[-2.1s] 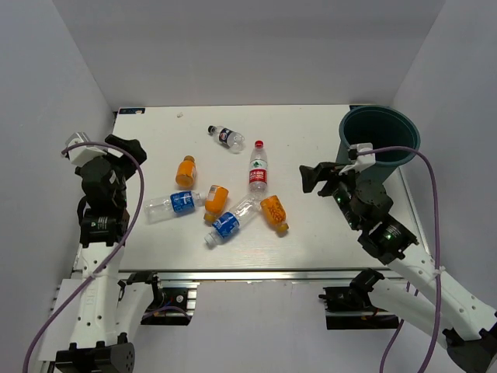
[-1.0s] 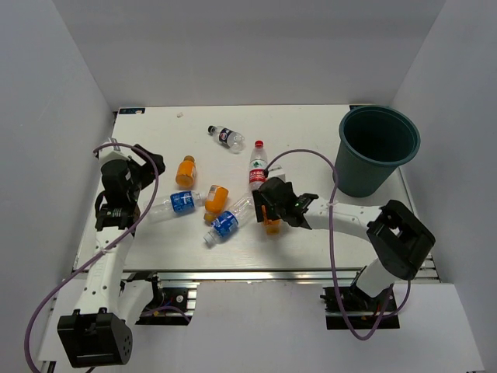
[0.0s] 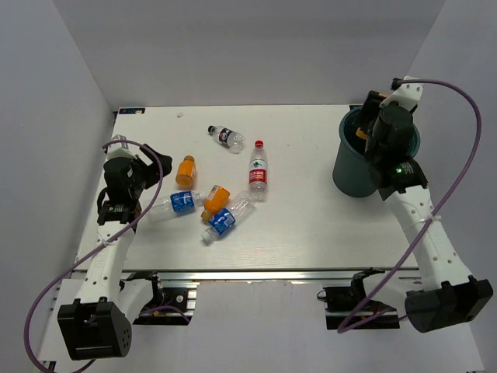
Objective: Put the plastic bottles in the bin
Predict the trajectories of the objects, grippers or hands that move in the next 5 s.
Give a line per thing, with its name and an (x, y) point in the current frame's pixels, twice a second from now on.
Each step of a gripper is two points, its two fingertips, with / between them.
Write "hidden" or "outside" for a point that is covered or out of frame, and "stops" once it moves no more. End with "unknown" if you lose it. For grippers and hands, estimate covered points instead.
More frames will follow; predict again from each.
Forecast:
orange juice bottle: (372, 114) hidden hidden (372, 160) (372, 160) (372, 160) hidden hidden hidden hidden hidden
clear bottle with blue label: (228, 217) (228, 217) (228, 217) (230, 220) (231, 206) (257, 170) (357, 109) (370, 153) hidden (362, 150) (361, 150)
clear bottle with red label and cap: (258, 170) (258, 170) (258, 170) (258, 170) (258, 170) (258, 170) (258, 170) (258, 170) (259, 171) (260, 171) (310, 120)
orange juice bottle: (215, 202) (215, 202) (215, 202) (214, 203) (212, 202) (210, 201) (215, 205) (218, 211) stops
robot's left gripper: (150, 169)/(169, 158) (154, 170)/(173, 158) (154, 171)/(172, 158) (151, 174)/(169, 160) (143, 179)/(161, 163) (141, 179)/(159, 162) (143, 170)/(162, 155) (159, 152)/(179, 144) (159, 158)/(180, 151) (161, 165)/(182, 159) (165, 170)/(185, 165)
robot's right gripper: (365, 106)/(387, 111) (367, 117)/(396, 123) (258, 190)/(259, 162) (242, 225)/(233, 203) (238, 217)/(233, 205) (249, 177)/(252, 159) (390, 105)/(410, 108) (372, 101)/(402, 105) (254, 133)/(278, 129) (246, 167)/(267, 166) (271, 134)/(284, 132)

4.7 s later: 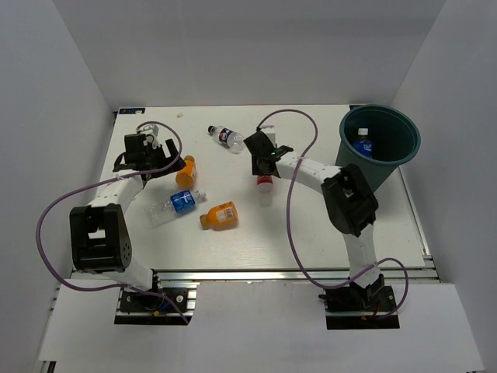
clear bottle with red label and cap: (264, 170) (344, 83) (372, 136) (381, 150) (385, 156) stops
orange juice bottle: (186, 172) (186, 172) (187, 172) (190, 164) (219, 160) (259, 170) (265, 185) (269, 177) (292, 142) (349, 145) hidden
orange juice bottle: (220, 215) (218, 210) (215, 205) (216, 206) (218, 209) (219, 212) (218, 211) (217, 208) (216, 205) (216, 206) (218, 209)
robot's left gripper: (165, 170)/(185, 164) (168, 174)/(188, 169) (176, 179)/(196, 175) (180, 175)/(195, 172) (208, 151)/(221, 157) (251, 178)/(258, 190) (256, 184)/(263, 198) (254, 185)/(262, 199) (221, 152)/(243, 163) (146, 175)/(164, 159) (132, 178)/(148, 158)
robot's right gripper: (260, 169)/(270, 168) (329, 80)/(345, 80) (383, 104)/(412, 110) (383, 106)/(414, 112) (287, 146)/(302, 123) (274, 190)/(272, 161) (270, 199)/(263, 172) (266, 195)/(260, 174) (274, 168)/(278, 147) (373, 114)/(397, 114) (356, 116)/(385, 110)

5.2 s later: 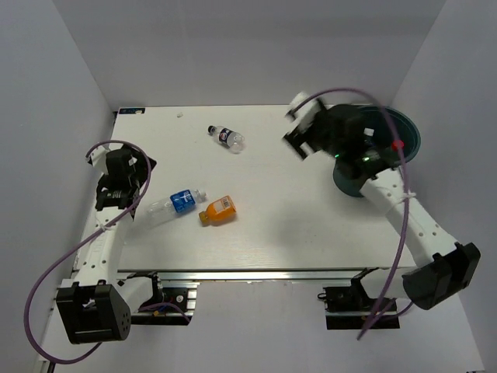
orange juice bottle: (218, 211) (218, 212) (217, 213) (242, 205) (308, 175) (373, 146) (381, 143) stops
clear bottle with blue label: (175, 206) (175, 206) (175, 206) (175, 206) (175, 206) (175, 206) (182, 202) (193, 196) (226, 176) (244, 180) (294, 153)
robot's left gripper: (132, 180)/(147, 159) (139, 194)/(151, 172) (138, 198)/(149, 175) (139, 200)/(150, 178) (141, 205)/(151, 181) (151, 222)/(160, 199) (153, 221)/(160, 199) (166, 200)/(176, 183) (204, 173)/(217, 163) (220, 173)/(234, 166) (204, 147)/(223, 136)
robot's right gripper: (293, 139)/(312, 117) (229, 219)/(223, 195) (217, 216)/(211, 196) (236, 204)/(234, 186) (368, 111)/(391, 110) (366, 121)/(395, 124) (345, 117)/(373, 110) (260, 166)/(270, 141) (234, 186)/(242, 164) (234, 188)/(240, 168) (252, 165)/(260, 154)

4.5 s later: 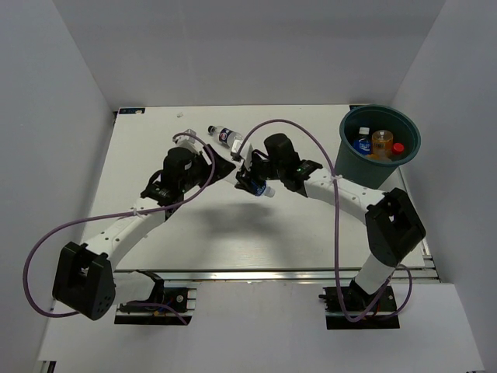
clear bottle with blue label: (245, 181) (299, 150) (353, 119) (370, 121) (363, 128) stops
small clear bottle with black cap: (227, 138) (227, 138) (227, 138) (228, 137) (230, 136) (231, 136) (234, 138) (240, 138) (248, 136) (247, 155) (248, 162)
robot's left gripper: (220, 172)/(235, 165) (197, 142)/(216, 130) (168, 149)/(186, 132) (189, 142)/(204, 128) (204, 145)/(218, 131) (216, 134)/(230, 120) (231, 131)/(243, 124) (238, 133)/(251, 129) (257, 129)/(263, 137) (258, 148)/(260, 157) (260, 149)/(259, 152)
robot's right gripper: (235, 184)/(239, 171) (262, 155)/(272, 145) (366, 76)/(385, 73) (364, 99)/(394, 96) (366, 99)/(398, 94) (361, 104)/(391, 99) (360, 107)/(389, 101) (340, 117)/(365, 109) (280, 166)/(289, 140) (274, 183)/(281, 159) (247, 183)/(253, 164)

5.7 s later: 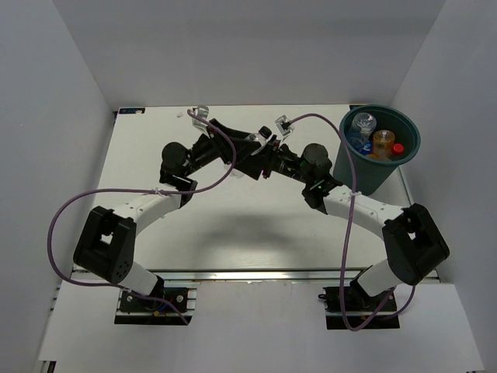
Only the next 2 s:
small clear bottle with black cap: (248, 152) (270, 148) (411, 80) (393, 129) (376, 131)
robot's left gripper: (255, 135)/(261, 143) (230, 112)/(248, 116) (167, 138)/(186, 127) (154, 150)/(174, 136) (154, 144)/(174, 131)
robot's right gripper: (232, 163)/(237, 158) (255, 156)/(262, 152) (386, 84)/(404, 87) (377, 129)/(398, 137) (391, 109)/(418, 116)

